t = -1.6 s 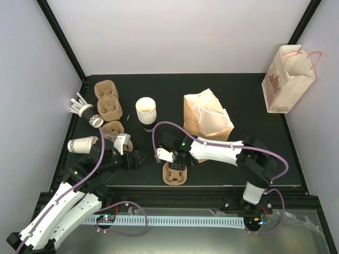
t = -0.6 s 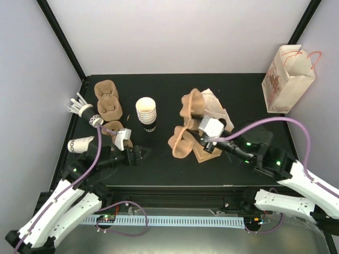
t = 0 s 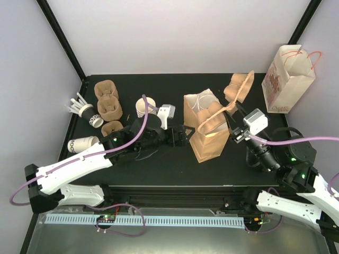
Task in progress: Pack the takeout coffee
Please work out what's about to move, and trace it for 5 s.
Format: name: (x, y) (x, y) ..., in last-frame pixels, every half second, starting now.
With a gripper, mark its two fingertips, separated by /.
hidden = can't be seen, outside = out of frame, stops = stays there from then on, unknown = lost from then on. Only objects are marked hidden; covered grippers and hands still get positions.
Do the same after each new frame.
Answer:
brown pulp cup carrier: (225, 104) (231, 104) (228, 108) (207, 122) (194, 137) (188, 145) (180, 150) (174, 154) (173, 158) stops
brown paper bag with white handles: (206, 125) (204, 125) (194, 128) (173, 139) (173, 145) (172, 148) (173, 148) (174, 148) (175, 151) (177, 151) (179, 148)
left gripper: (195, 129)/(189, 139) (202, 129)/(198, 135) (193, 131)/(191, 135) (158, 141)/(157, 145) (157, 148)/(155, 151) (157, 148)/(156, 151) (157, 148)/(156, 151) (157, 148)/(155, 150) (158, 147)/(156, 150) (160, 147)/(158, 150) (167, 142)/(165, 145)
right gripper: (225, 112)/(235, 103) (231, 112)/(242, 104) (228, 115)/(239, 107) (208, 126)/(217, 116) (197, 137)/(205, 128) (188, 144)/(197, 135) (179, 149)/(187, 140) (172, 153)/(180, 145) (171, 157)/(179, 150) stops

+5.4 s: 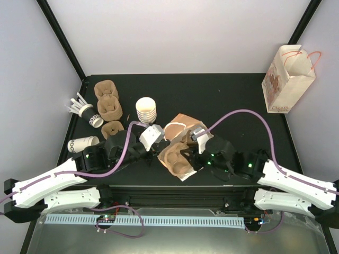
brown paper bag with white handles: (184, 147) (183, 151) (182, 155) (182, 158) (184, 161) (185, 160) (185, 160) (181, 158) (183, 160) (184, 160) (186, 161)
left gripper: (171, 141)/(169, 144) (172, 143)/(171, 145) (174, 144)/(173, 146) (176, 145)/(175, 147) (175, 145)/(174, 148) (176, 146)/(175, 149) (178, 147)/(177, 149) (180, 147)/(179, 150) (184, 148)/(184, 151) (184, 148)/(184, 151) (181, 145)/(180, 147)
right gripper: (180, 152)/(187, 147) (179, 151)/(185, 145) (177, 156)/(183, 149) (175, 160)/(181, 154) (176, 162)/(182, 155) (178, 162)/(183, 155) (178, 162)/(183, 155) (174, 161)/(179, 155) stops

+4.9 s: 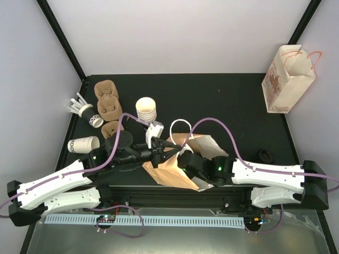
brown pulp cup carrier: (176, 161) (186, 164) (183, 166) (181, 166) (180, 166) (179, 166) (177, 163) (175, 159) (175, 157) (176, 155) (175, 154)
brown paper bag with white handles: (185, 161) (193, 159) (186, 163) (183, 162) (181, 161) (180, 161) (179, 158) (179, 152) (181, 150) (179, 148) (174, 146)
left gripper: (182, 146)/(181, 149) (176, 136)/(176, 138) (171, 140)/(170, 142) (168, 140)/(168, 143) (167, 141)/(166, 143) (166, 141)/(165, 143) (165, 139)/(164, 142) (163, 137)/(163, 140) (162, 136)/(161, 139) (160, 135)/(159, 138) (159, 134)/(158, 136)
right gripper: (173, 162)/(177, 156) (182, 169)/(186, 162) (180, 170)/(184, 165) (178, 171)/(183, 166) (176, 171)/(181, 166) (175, 171)/(180, 166) (172, 170)/(178, 165) (169, 164)/(177, 164) (169, 158)/(178, 166) (171, 150)/(180, 160) (173, 139)/(183, 151)

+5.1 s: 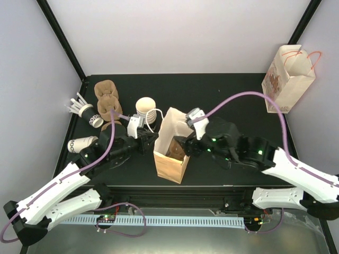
brown pulp cup carrier: (175, 153) (176, 153) (176, 153) (174, 151) (171, 150) (177, 147) (183, 144) (185, 141) (188, 139) (186, 138) (175, 139)
brown paper bag with white handles: (174, 146) (174, 145) (173, 145) (172, 144) (173, 142) (177, 147) (181, 152) (187, 141) (191, 127) (187, 126) (175, 128)
left gripper: (158, 133)/(158, 136) (159, 134)/(159, 137) (161, 135)/(163, 139) (157, 135)/(158, 140) (156, 133)/(155, 137) (162, 142)/(160, 146) (167, 151)/(165, 156) (175, 138)/(173, 142) (181, 117)/(178, 123) (178, 111)/(175, 120) (172, 113)/(167, 122)
right gripper: (174, 137)/(183, 149) (184, 122)/(188, 138) (186, 123)/(186, 138) (187, 125)/(188, 141) (193, 133)/(194, 147) (195, 143)/(197, 157) (196, 153)/(199, 166) (198, 139)/(202, 155) (203, 118)/(206, 138) (207, 115)/(210, 136) (203, 122)/(208, 141)

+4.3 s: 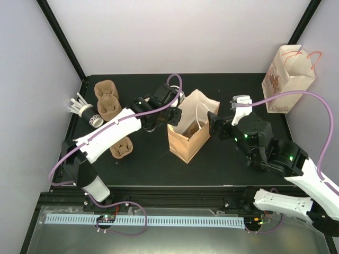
brown pulp cup carrier: (191, 138) (179, 139) (168, 140) (156, 141) (156, 141) (156, 141) (160, 141) (177, 136) (195, 119) (195, 114) (195, 114)
brown paper bag with white handles: (192, 125) (180, 127) (168, 129) (155, 131) (155, 131) (154, 131) (158, 133) (176, 129) (195, 109) (196, 104) (197, 104)
left gripper: (181, 111)/(179, 119) (174, 113)/(170, 121) (167, 114)/(162, 124) (161, 116)/(154, 127) (153, 121)/(148, 132) (139, 130)/(134, 142) (131, 135)/(126, 148) (128, 135)/(123, 148) (124, 135)/(122, 148) (119, 127)/(122, 141) (107, 120)/(111, 132)
right gripper: (208, 112)/(211, 133) (205, 119)/(209, 139) (201, 127)/(206, 145) (198, 134)/(204, 151) (180, 125)/(187, 140) (169, 111)/(177, 124) (170, 109)/(179, 119) (190, 105)/(197, 116) (207, 80)/(212, 93) (212, 69)/(214, 84) (207, 93)/(213, 106)

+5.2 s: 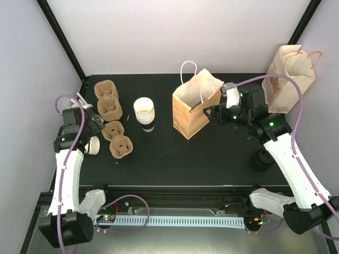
left gripper: (100, 117)/(104, 127) (93, 108)/(91, 117) (88, 101)/(80, 109) (91, 102)/(82, 112) (92, 103)/(83, 113) (91, 104)/(81, 113) (90, 105)/(80, 114) (91, 106)/(81, 115) (91, 106)/(82, 115) (90, 105)/(81, 114) (89, 104)/(80, 113)
right gripper: (204, 110)/(211, 121) (200, 118)/(209, 127) (197, 124)/(207, 133) (196, 125)/(207, 134) (196, 125)/(207, 134) (196, 125)/(206, 134) (195, 125)/(206, 134) (195, 125)/(206, 134) (195, 124)/(206, 133) (195, 123)/(206, 132) (194, 122)/(205, 130)

